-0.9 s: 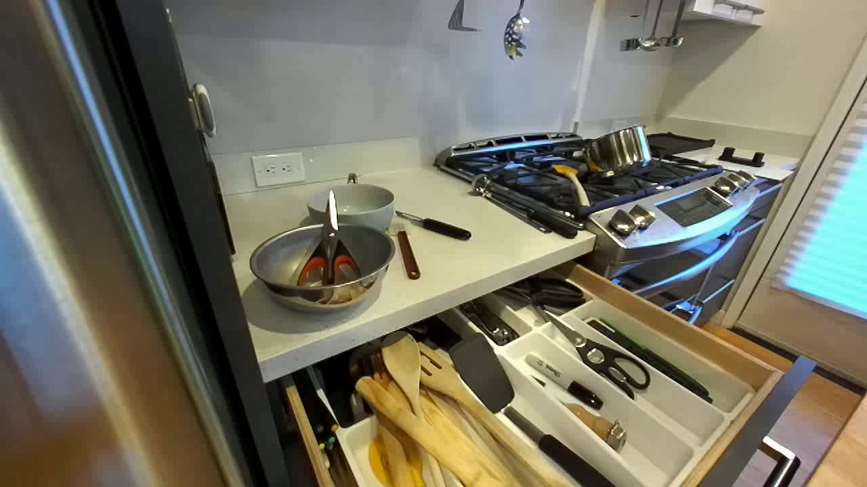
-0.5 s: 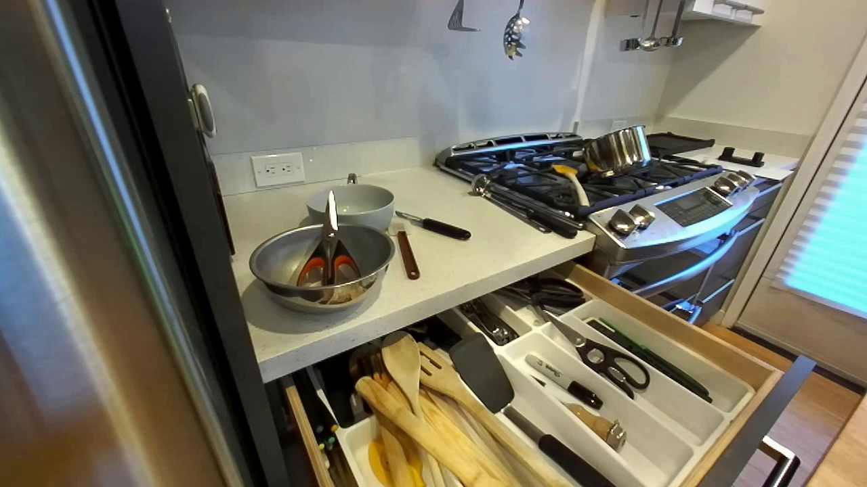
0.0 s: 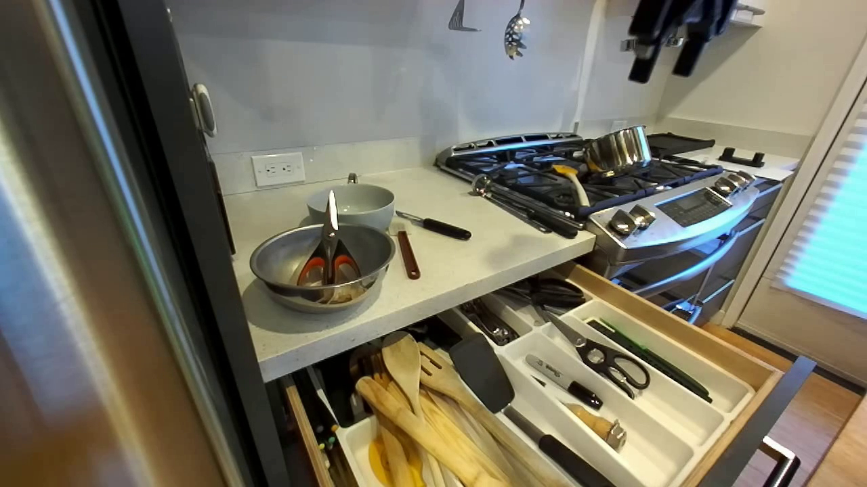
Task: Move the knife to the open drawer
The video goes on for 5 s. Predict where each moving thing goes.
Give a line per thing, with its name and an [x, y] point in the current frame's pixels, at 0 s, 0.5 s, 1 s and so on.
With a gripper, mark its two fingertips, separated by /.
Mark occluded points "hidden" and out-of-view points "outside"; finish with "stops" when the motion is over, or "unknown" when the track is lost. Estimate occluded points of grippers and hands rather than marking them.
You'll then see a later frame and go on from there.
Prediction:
black-handled knife: [438, 226] [438, 226] [438, 226] [438, 226] [438, 226] [437, 225] [440, 205] [465, 187] [533, 206] [601, 226] [652, 259]
gripper: [676, 78]/[637, 85] [584, 162]/[559, 174] [549, 176]/[525, 191] [502, 181]/[481, 198] [452, 208]/[436, 223] [441, 227]/[434, 232] [444, 204]/[438, 209] [470, 193]/[467, 197] [568, 228]/[566, 232] [637, 241]/[633, 245] [654, 266]/[649, 271]

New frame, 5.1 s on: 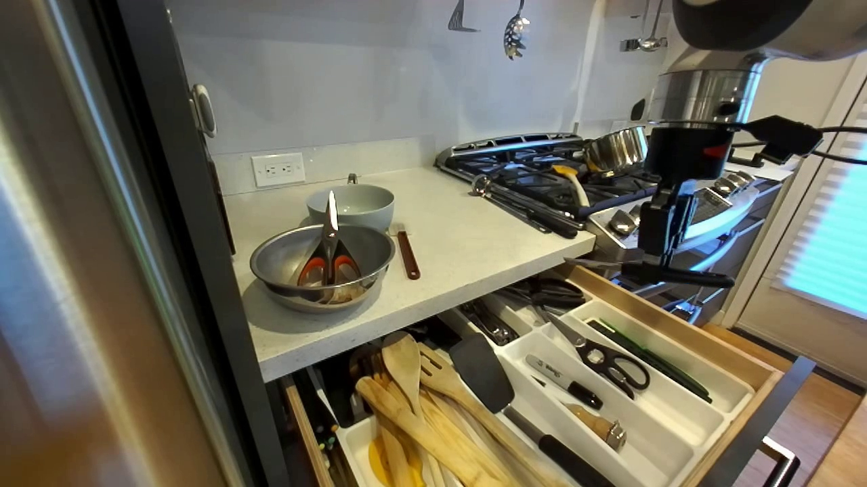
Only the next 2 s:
black-handled knife: [658, 273] [626, 307] [612, 373] [605, 409] [607, 417]
gripper: [656, 276]/[649, 282] [628, 309]/[619, 316] [612, 373]/[603, 383] [627, 387]/[616, 402] [600, 339]/[581, 370]

